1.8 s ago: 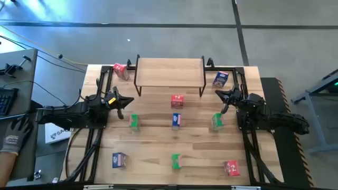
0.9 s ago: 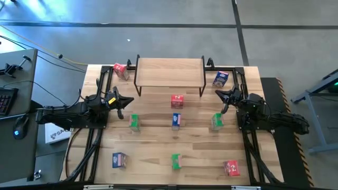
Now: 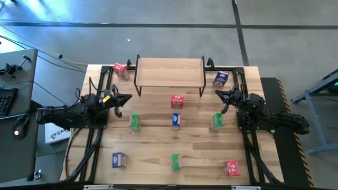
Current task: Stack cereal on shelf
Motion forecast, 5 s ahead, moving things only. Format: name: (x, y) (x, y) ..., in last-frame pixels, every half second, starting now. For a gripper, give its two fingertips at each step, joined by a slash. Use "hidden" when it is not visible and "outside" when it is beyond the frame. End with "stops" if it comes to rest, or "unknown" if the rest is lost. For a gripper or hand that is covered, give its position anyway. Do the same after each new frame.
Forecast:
blue cereal box: (119, 160) (119, 160) (119, 160) (119, 160) (119, 160) hidden hidden hidden hidden hidden (139, 120)
robot's left gripper: (132, 96)/(132, 96) (133, 99)/(133, 99) (138, 112)/(138, 112) (132, 148)/(133, 148) (120, 165)/(127, 167) (115, 162)/(127, 163) (114, 161)/(126, 162) (110, 162)/(123, 163) (114, 161)/(124, 162) (117, 152)/(123, 155) (132, 119)/(135, 124)

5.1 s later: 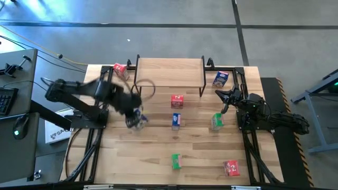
blue cereal box: (139, 120) (154, 89) (156, 73) (158, 63) (158, 62) (158, 62) (158, 62) (158, 62) (157, 62) (157, 59) (156, 57)
robot's left gripper: (135, 113)/(137, 118) (149, 82)/(149, 87) (152, 58)/(153, 64) (156, 59)/(157, 64) (157, 56)/(158, 64) (157, 51)/(159, 59) (157, 66)/(158, 71) (160, 78)/(160, 78) (158, 72)/(158, 72) (159, 68)/(159, 68) (156, 66)/(156, 66)

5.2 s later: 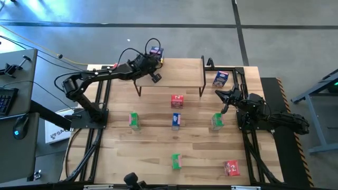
robot's left gripper: (156, 65)/(156, 65) (164, 66)/(164, 66) (163, 64)/(163, 64) (166, 65)/(166, 65) (177, 78)/(177, 78) (178, 85)/(178, 85) (172, 88)/(172, 88) (157, 92)/(157, 92) (156, 91)/(156, 91) (155, 89)/(155, 89) (154, 86)/(154, 86)

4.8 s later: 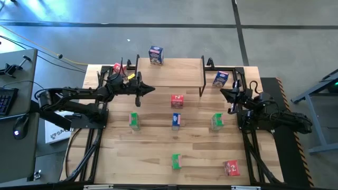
red cereal box: (177, 102) (177, 102) (177, 102) (177, 102) (177, 102) (177, 102) (177, 102) (176, 102) (170, 92) (172, 66) (173, 63)
robot's left gripper: (155, 89)/(155, 89) (152, 81)/(152, 81) (150, 78)/(150, 78) stops
robot's right gripper: (220, 89)/(220, 89) (202, 86)/(203, 83) (184, 95)/(186, 86) (176, 101)/(178, 92) (179, 105)/(180, 96) (178, 104)/(179, 98) (178, 105)/(179, 99) (178, 104)/(179, 100) (171, 94)/(171, 89) (177, 65)/(178, 60) (177, 62)/(178, 57)

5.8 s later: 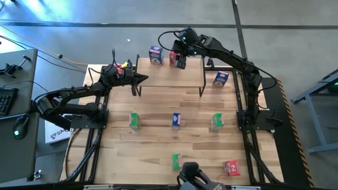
robot's left gripper: (149, 77)/(149, 77) (149, 77)/(149, 77) (149, 77)/(149, 77) (149, 77)/(149, 77) (153, 69)/(153, 69) (160, 63)/(160, 63) (163, 60)/(163, 60) (162, 57)/(162, 57) (151, 56)/(151, 56) (146, 49)/(146, 49) (150, 53)/(150, 53)
robot's right gripper: (174, 56)/(176, 49) (183, 57)/(184, 52) (183, 64)/(184, 63) (180, 61)/(180, 61) (183, 58)/(183, 58) stops

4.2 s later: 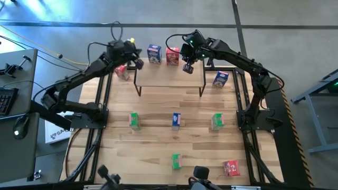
green cereal box: (217, 121) (217, 121) (217, 121) (217, 121) (217, 121) (217, 121) (217, 121) (217, 121) (217, 122) (209, 115) (199, 99)
robot's left gripper: (142, 50)/(142, 50) (149, 51)/(149, 51) (150, 54)/(150, 54) (146, 63)/(146, 63) (148, 75)/(148, 75) (147, 78)/(147, 78) (147, 78)/(147, 78) (147, 80)/(147, 80) (146, 74)/(146, 74) (145, 71)/(145, 71) (145, 71)/(145, 71)
robot's right gripper: (183, 59)/(183, 59) (182, 60)/(182, 60) (182, 60)/(182, 60) (181, 61)/(181, 61) (184, 81)/(184, 81) (199, 106)/(199, 106) (211, 122)/(217, 119) (215, 122)/(225, 122) (213, 121)/(223, 121) (213, 121)/(219, 121) (199, 97)/(204, 94)

